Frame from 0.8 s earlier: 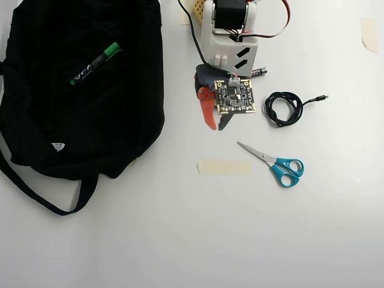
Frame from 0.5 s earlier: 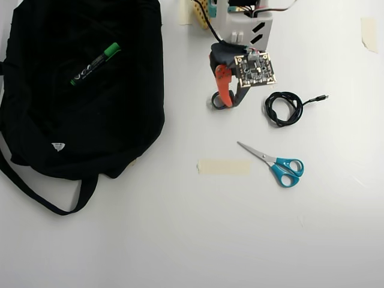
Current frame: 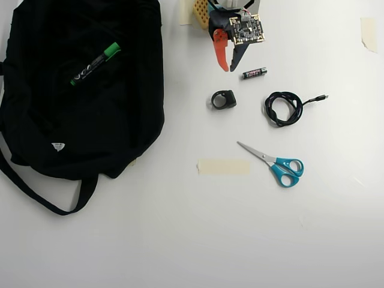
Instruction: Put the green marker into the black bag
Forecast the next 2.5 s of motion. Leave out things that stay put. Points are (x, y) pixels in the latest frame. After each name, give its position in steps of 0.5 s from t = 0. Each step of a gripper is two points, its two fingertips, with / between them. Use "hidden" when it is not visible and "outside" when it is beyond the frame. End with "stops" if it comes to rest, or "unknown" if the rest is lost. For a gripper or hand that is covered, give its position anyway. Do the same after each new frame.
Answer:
gripper: (232, 75)/(231, 75) (227, 77)/(227, 77) (225, 71)/(225, 71) stops

